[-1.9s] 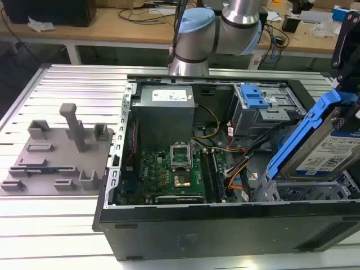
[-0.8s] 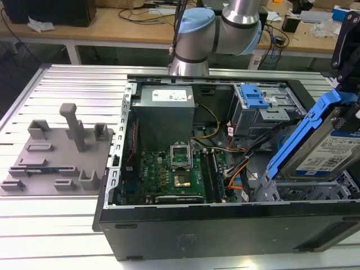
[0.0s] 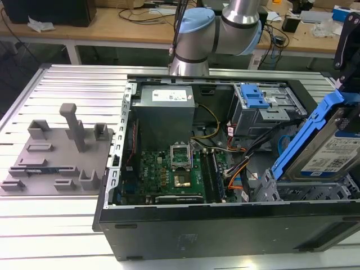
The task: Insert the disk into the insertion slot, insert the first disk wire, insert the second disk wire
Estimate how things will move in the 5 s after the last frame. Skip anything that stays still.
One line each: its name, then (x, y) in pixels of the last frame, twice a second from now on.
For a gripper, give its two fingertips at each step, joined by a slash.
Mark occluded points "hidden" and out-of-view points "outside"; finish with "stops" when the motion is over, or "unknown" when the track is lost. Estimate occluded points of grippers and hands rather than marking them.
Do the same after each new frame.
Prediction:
hard disk in blue caddy: (331, 143) (332, 140) (334, 137) (334, 135) (332, 136) (330, 137) (328, 138) (327, 139) (326, 140) stops
gripper: (336, 111)/(348, 126) (335, 108)/(347, 123) (338, 104)/(350, 119) (334, 103)/(345, 118) (332, 104)/(342, 118) (330, 105)/(341, 120) (329, 107)/(339, 121) (327, 109)/(337, 124) (326, 111)/(336, 125) (325, 111)/(336, 126) (324, 113)/(334, 127)

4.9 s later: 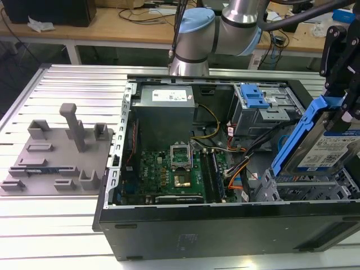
hard disk in blue caddy: (325, 142) (324, 143) (324, 144) (323, 146) (322, 148) (320, 150) (319, 152) (317, 155) (313, 160) (304, 173) (292, 192)
gripper: (325, 113)/(335, 127) (323, 114)/(333, 128) (323, 116)/(332, 130) (322, 117)/(332, 131) (320, 120)/(330, 134) (319, 122)/(328, 136) (317, 125)/(326, 139) (315, 128)/(324, 142) (313, 133)/(322, 147) (312, 129)/(325, 150) (311, 127)/(326, 152)

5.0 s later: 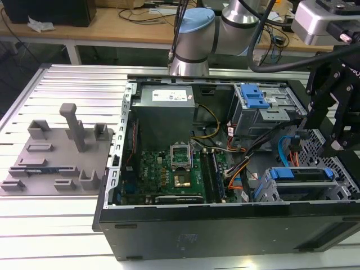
gripper: (311, 127)/(326, 152) (311, 127)/(326, 152) (311, 127)/(326, 152) (310, 125)/(324, 149) (303, 115)/(317, 136) (306, 124)/(324, 142) (312, 121)/(331, 136) (310, 126)/(325, 141) (302, 121)/(315, 134) (299, 111)/(312, 122) (313, 112)/(327, 124)

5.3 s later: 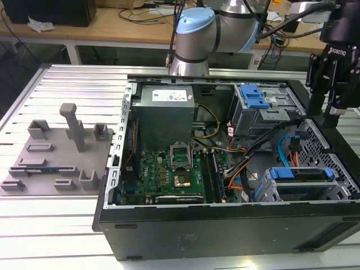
gripper: (314, 114)/(328, 125) (313, 116)/(325, 127) (312, 115)/(325, 123) (308, 116)/(320, 124) (305, 115)/(317, 123) (306, 117)/(315, 124) (307, 121)/(313, 124) (305, 119)/(310, 123) (305, 119)/(313, 124) (304, 121)/(313, 126) (303, 124)/(310, 128)

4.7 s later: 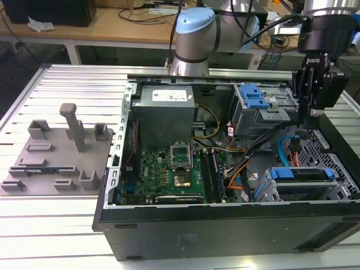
gripper: (304, 123)/(312, 127) (302, 124)/(310, 129) (302, 125)/(310, 129) (302, 126)/(310, 130) (302, 127)/(310, 131) (302, 128)/(310, 133) (302, 129)/(310, 134) (302, 131)/(310, 136) (301, 130)/(309, 134) stops

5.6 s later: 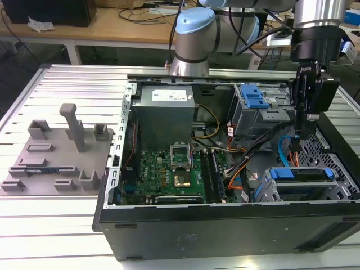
gripper: (302, 129)/(310, 132) (300, 129)/(306, 132) (302, 129)/(309, 132) (302, 129)/(308, 133) (302, 130)/(309, 133) (302, 130)/(308, 133) (304, 132)/(305, 133) (304, 132)/(305, 133) (305, 133)/(306, 134) (306, 133)/(308, 134) (308, 138)/(309, 139)

